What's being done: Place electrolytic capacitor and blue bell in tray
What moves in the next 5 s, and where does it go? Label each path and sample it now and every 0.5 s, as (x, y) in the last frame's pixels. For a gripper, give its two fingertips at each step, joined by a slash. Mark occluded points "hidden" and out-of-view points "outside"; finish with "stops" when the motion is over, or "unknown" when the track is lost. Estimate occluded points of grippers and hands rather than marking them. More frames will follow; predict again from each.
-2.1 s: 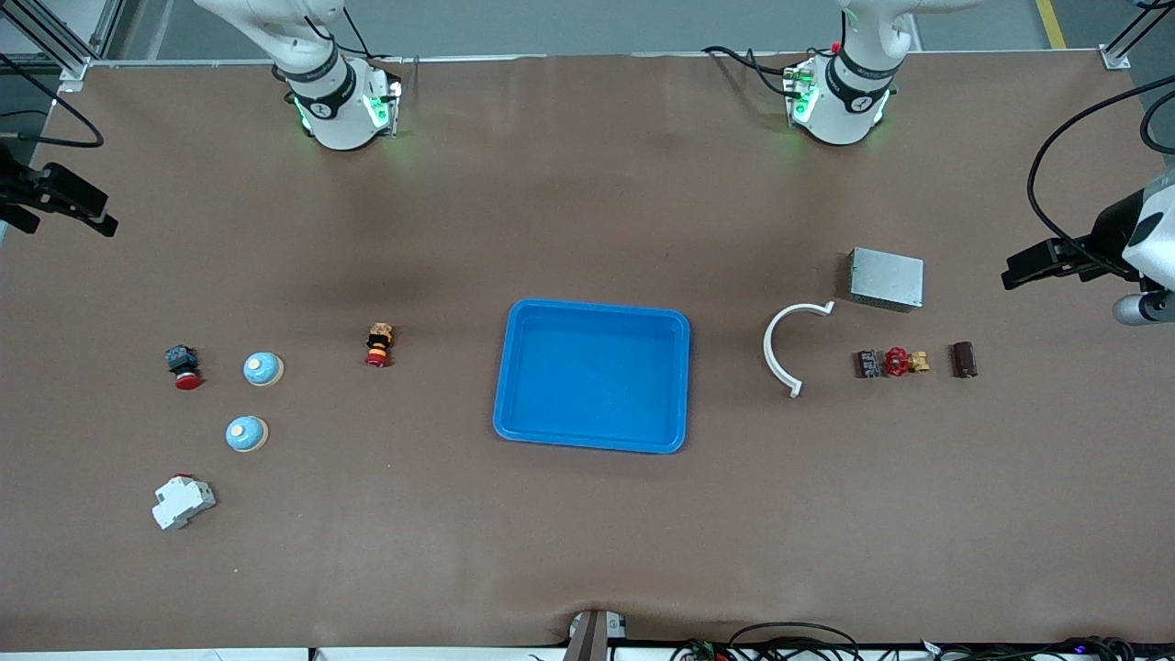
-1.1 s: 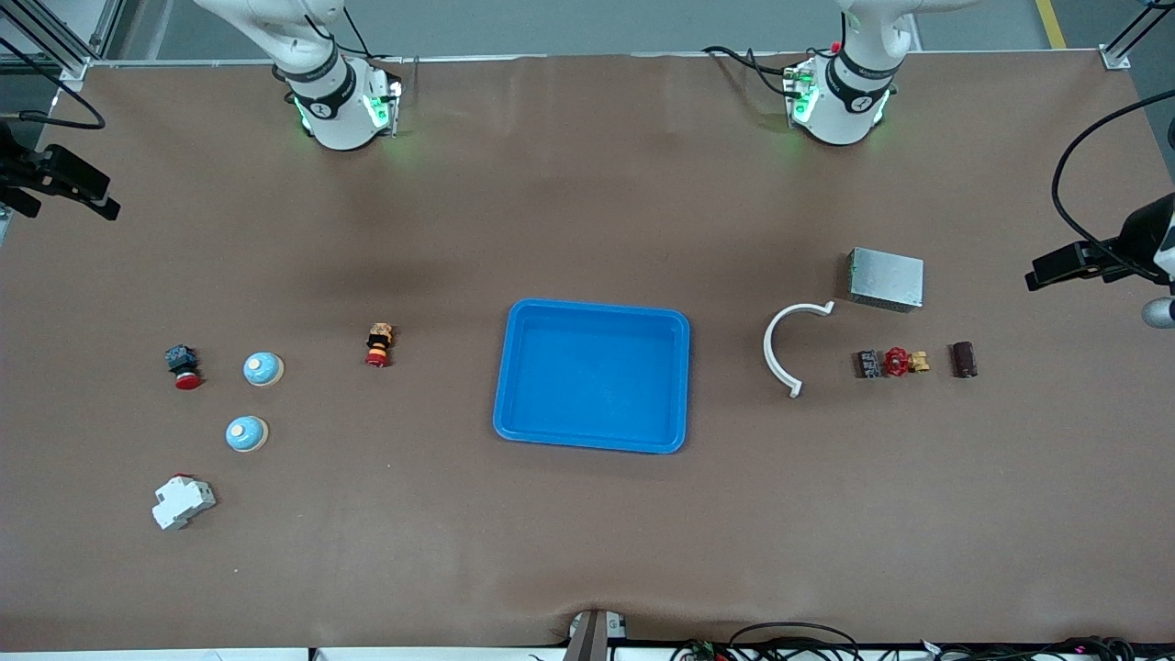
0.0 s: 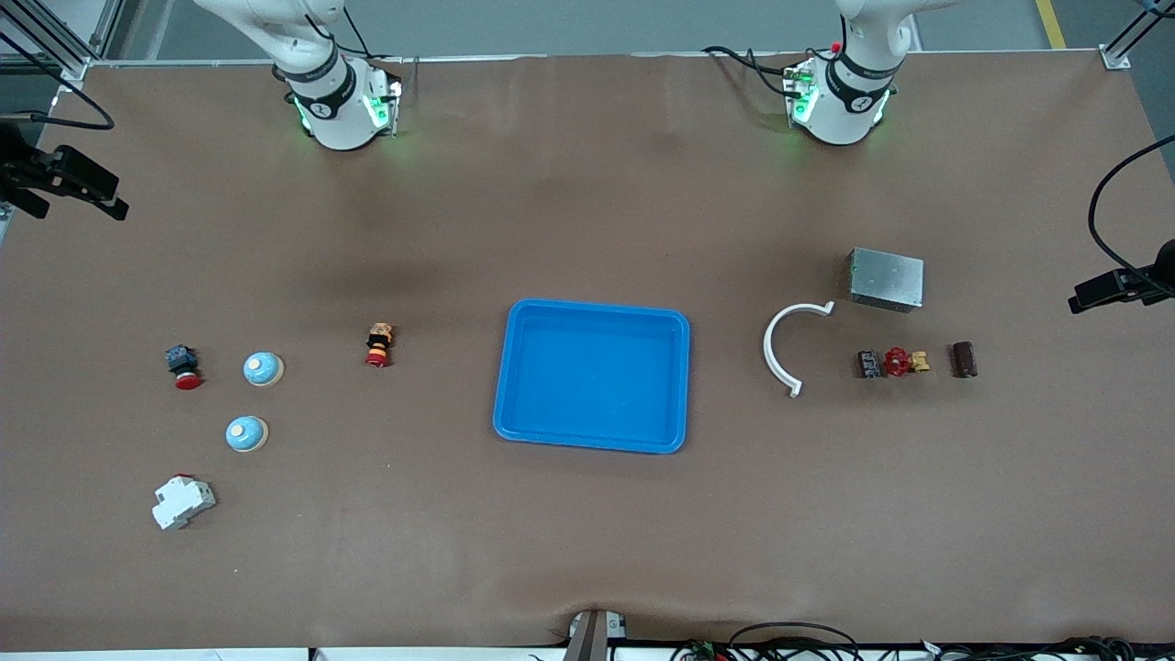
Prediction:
blue bell: (246, 433) (246, 433) (246, 433) (246, 433) (246, 433) (246, 433) (247, 433) (291, 414) (385, 358) (493, 316) (562, 310)
robot's left gripper: (1074, 307)/(1140, 299) (1100, 307)/(1169, 299) (1063, 333)/(1128, 328) (1040, 334)/(1097, 327) (998, 345)/(1045, 333) (955, 358)/(999, 343) (950, 353)/(997, 345) (949, 353)/(996, 348) (953, 358)/(1000, 353) (959, 357)/(981, 355) (970, 362)/(988, 359)
robot's right gripper: (51, 214)/(124, 215) (74, 246)/(144, 247) (165, 352)/(220, 354) (197, 399)/(248, 399) (205, 426)/(253, 426) (211, 432)/(257, 432) (226, 435)/(258, 434) (263, 417)/(296, 415) (373, 349)/(408, 355) (472, 306)/(505, 317) (552, 299)/(581, 313)

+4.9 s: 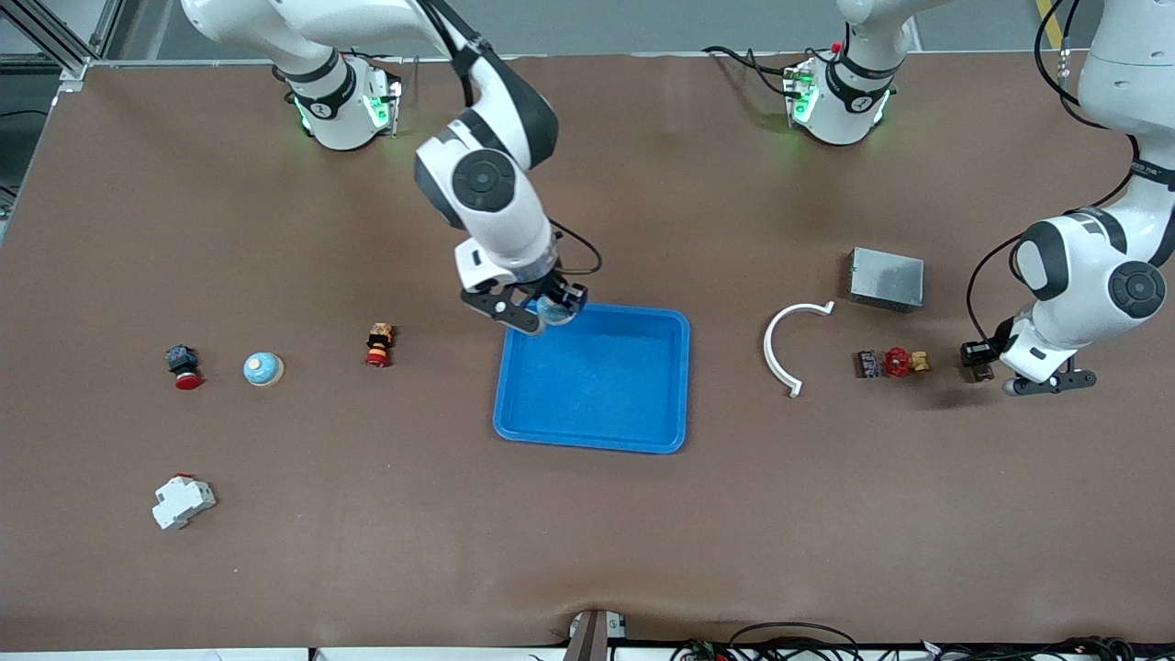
blue bell: (554, 307) (597, 327) (622, 342) (627, 345) (634, 344) (634, 345) (629, 348) (614, 357) (597, 357) (581, 353) (568, 354)
dark brown electrolytic capacitor: (979, 364) (995, 360) (972, 343) (890, 329) (784, 335) (732, 343) (723, 345) (722, 347) (713, 348) (690, 349) (655, 360)
robot's left gripper: (967, 361)/(985, 359) (980, 356)/(999, 352) (952, 338)/(971, 332) (873, 323)/(892, 315) (765, 332)/(783, 323) (716, 339)/(733, 329) (716, 342)/(733, 332) (716, 342)/(732, 332) (708, 343)/(724, 333) (690, 342)/(706, 331) (653, 355)/(669, 344)
robot's right gripper: (540, 297)/(570, 310) (578, 318)/(607, 333) (601, 334)/(628, 351) (606, 340)/(631, 358) (612, 338)/(637, 357) (613, 344)/(636, 363) (610, 347)/(634, 366) (592, 363)/(620, 377) (578, 356)/(607, 368) (564, 345)/(595, 354) (549, 348)/(580, 355)

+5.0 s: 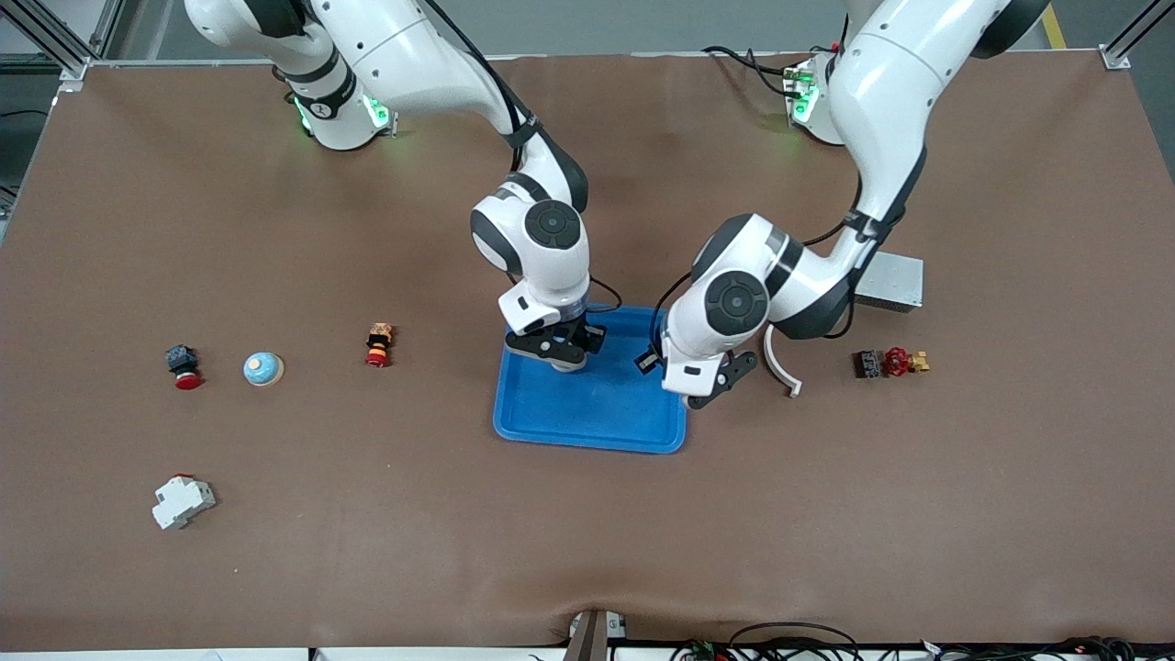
robot's left gripper: (651, 358)/(666, 346) (636, 366)/(650, 354) (633, 365)/(646, 354) (628, 371)/(653, 350) (632, 370)/(670, 339) (714, 353)/(763, 327) (813, 345)/(867, 329) (877, 372)/(931, 359) (844, 368)/(894, 362) (836, 365)/(885, 358) (828, 361)/(876, 355)
robot's right gripper: (549, 348)/(580, 356) (542, 354)/(573, 361) (539, 355)/(569, 362) (538, 355)/(568, 362) (538, 355)/(567, 362) (534, 351)/(572, 362) (499, 346)/(549, 355) (329, 385)/(383, 377) (237, 396)/(288, 379) (238, 384)/(286, 367) (223, 378)/(270, 359)

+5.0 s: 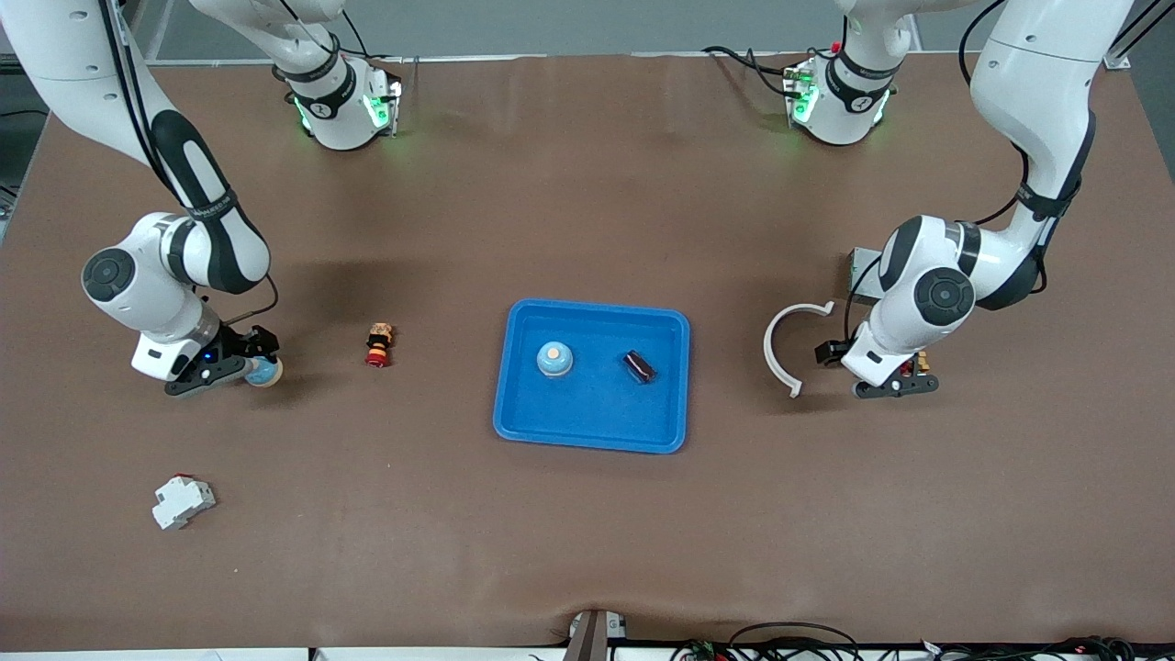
blue bell: (262, 369) (263, 369) (267, 371) (312, 361) (413, 329) (500, 322) (527, 349) (548, 373) (542, 387) stops
black electrolytic capacitor: hidden hidden hidden hidden hidden hidden hidden (812, 376) (763, 384) (711, 400) (658, 419)
robot's left gripper: (828, 361)/(876, 355) (834, 361)/(883, 358) (839, 360)/(888, 358) (835, 361)/(884, 359) (831, 364)/(879, 362) (843, 369)/(861, 367) (835, 375)/(852, 370) (813, 374)/(830, 366) (773, 380)/(789, 369) (700, 400)/(713, 387) (652, 424)/(665, 412)
robot's right gripper: (224, 378)/(270, 359) (232, 377)/(277, 359) (247, 377)/(278, 365) (294, 366)/(326, 356) (392, 327)/(426, 327) (482, 315)/(515, 323) (532, 338)/(564, 350) (531, 363)/(562, 375) (526, 381)/(555, 394) stops

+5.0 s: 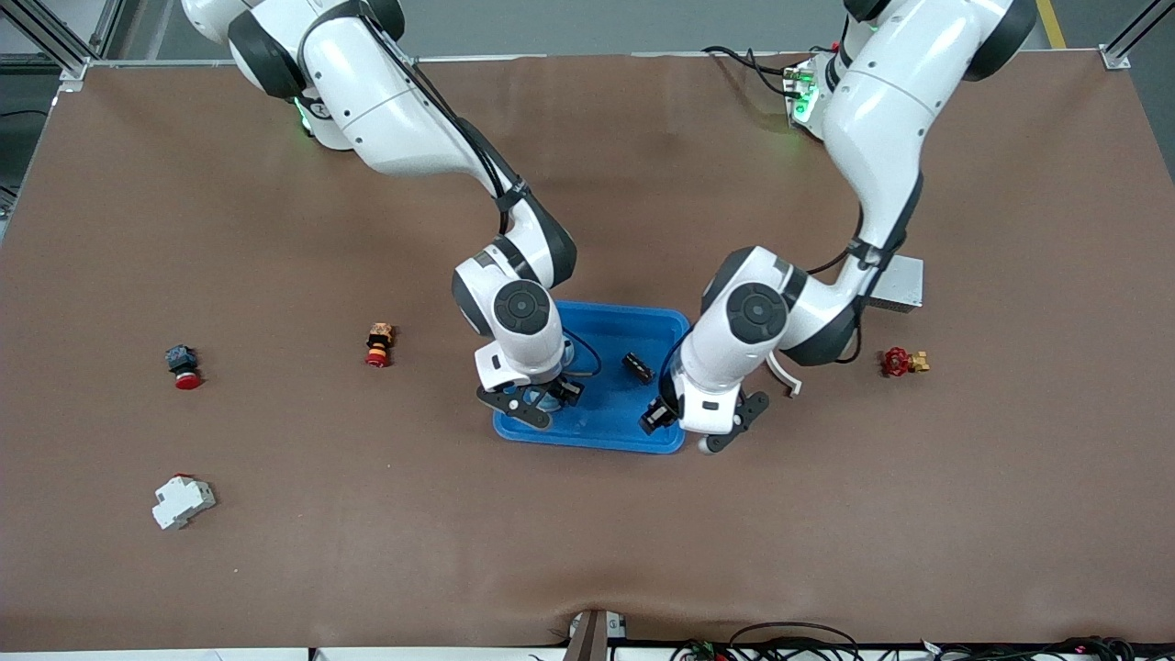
robot's left gripper: (654, 423)/(667, 411) (636, 427)/(648, 416) (634, 423)/(647, 413) (639, 424)/(651, 413) (636, 429)/(656, 412) (625, 443)/(660, 413) (639, 427)/(677, 394) (705, 400)/(750, 364) (828, 310)/(888, 288) (921, 248)/(983, 241) (936, 238)/(995, 237)
robot's right gripper: (532, 387)/(561, 401) (535, 388)/(564, 401) (535, 389)/(564, 403) (533, 391)/(563, 404) (532, 393)/(562, 405) (528, 392)/(563, 407) (526, 375)/(571, 394) (509, 373)/(558, 388) (422, 394)/(477, 403) (282, 420)/(343, 414) (169, 405)/(237, 394)

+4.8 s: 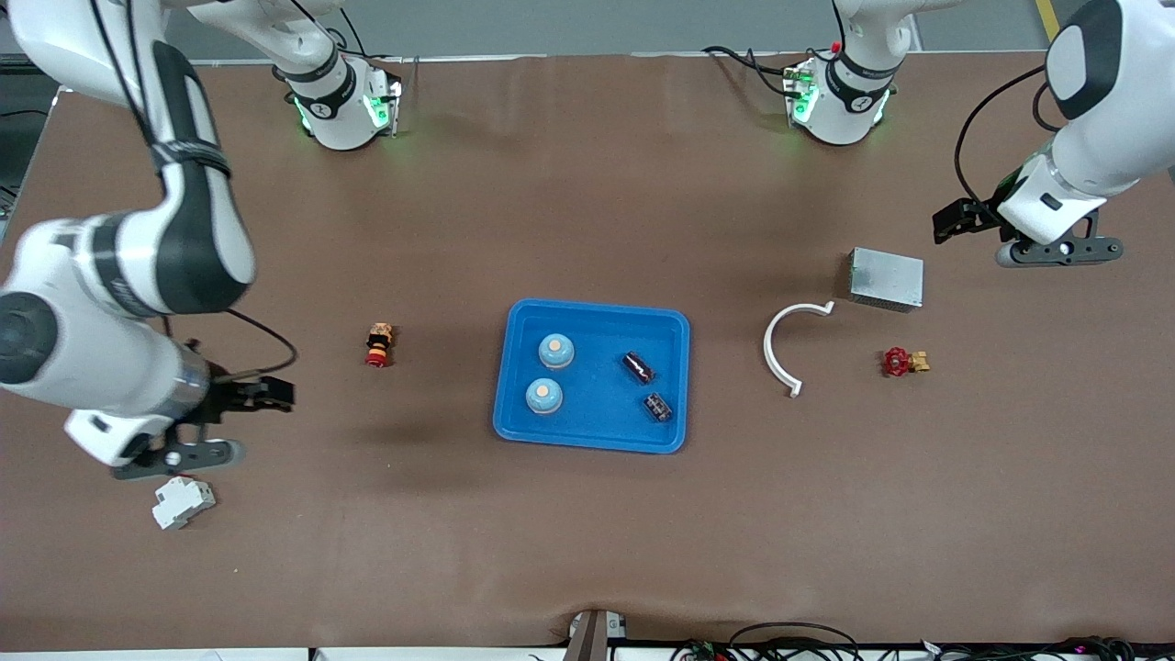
robot's left gripper: (938, 239)/(998, 237) (939, 235)/(999, 234) (1012, 228)/(1083, 223) (1025, 283)/(1098, 282) (986, 284)/(1059, 289) (998, 293)/(1070, 295) (995, 297)/(1070, 298) (1001, 298)/(1075, 298) (1009, 299)/(1083, 298) stops
robot's right gripper: (219, 416)/(283, 405) (108, 368)/(182, 359) (86, 292)/(159, 294) (68, 248)/(140, 253) (68, 245)/(140, 250) (72, 244)/(145, 248) (79, 246)/(150, 248) stops

